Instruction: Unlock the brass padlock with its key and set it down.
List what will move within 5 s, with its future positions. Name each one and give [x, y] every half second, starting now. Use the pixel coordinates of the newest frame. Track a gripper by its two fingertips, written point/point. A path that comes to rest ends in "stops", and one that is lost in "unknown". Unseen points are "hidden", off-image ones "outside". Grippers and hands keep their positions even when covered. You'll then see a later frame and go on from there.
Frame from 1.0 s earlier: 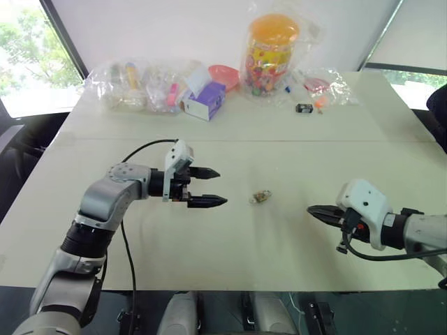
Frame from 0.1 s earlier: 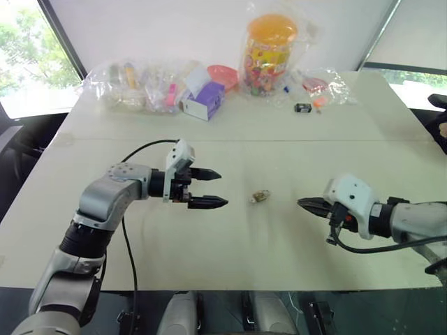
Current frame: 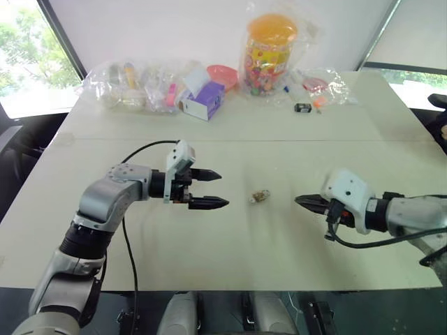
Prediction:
brass padlock: [261, 195] [261, 195] [261, 195] [258, 193] [257, 191] [256, 172] [252, 177] [252, 178] [255, 178] [256, 174] [252, 175]
small silver key: [252, 200] [251, 200] [251, 199] [247, 195] [247, 190] [244, 172] [240, 176] [239, 177] hidden hidden hidden
left gripper: [222, 177]/[229, 202] [222, 179]/[230, 204] [221, 181]/[229, 207] [221, 179]/[229, 207] [223, 179]/[232, 206] [233, 168]/[241, 190] [237, 174]/[239, 181] [242, 176]/[243, 181] [245, 177]/[245, 179] [246, 172]/[246, 175] [244, 172]/[245, 179]
right gripper: [295, 198]/[294, 200] [279, 176]/[273, 203] [264, 177]/[259, 202] [260, 175]/[254, 200] [255, 187]/[254, 196] [253, 165]/[251, 177] [248, 170]/[248, 182] [248, 171]/[248, 183] [250, 171]/[250, 183] [250, 168]/[249, 180] [245, 169]/[245, 181]

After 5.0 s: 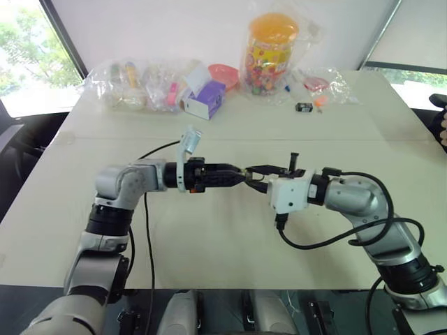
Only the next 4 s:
brass padlock: [252, 175] [253, 176] [250, 176] [244, 179] [242, 179] [243, 179] [245, 180] [258, 191] [251, 186]
left gripper: [244, 172]/[245, 179] [250, 173]/[251, 178] [250, 174]/[251, 178] [244, 176]/[244, 180] [243, 175]/[244, 179] [246, 173]/[247, 177] [249, 175]/[249, 179] [261, 185]/[262, 188] [228, 177]/[240, 192]
right gripper: [245, 169]/[245, 181] [246, 169]/[246, 182] [250, 168]/[248, 186] [261, 166]/[256, 199] [259, 167]/[255, 185] [249, 177]/[249, 179] [273, 198]/[272, 200] [278, 191]/[277, 193] [286, 188]/[285, 191]

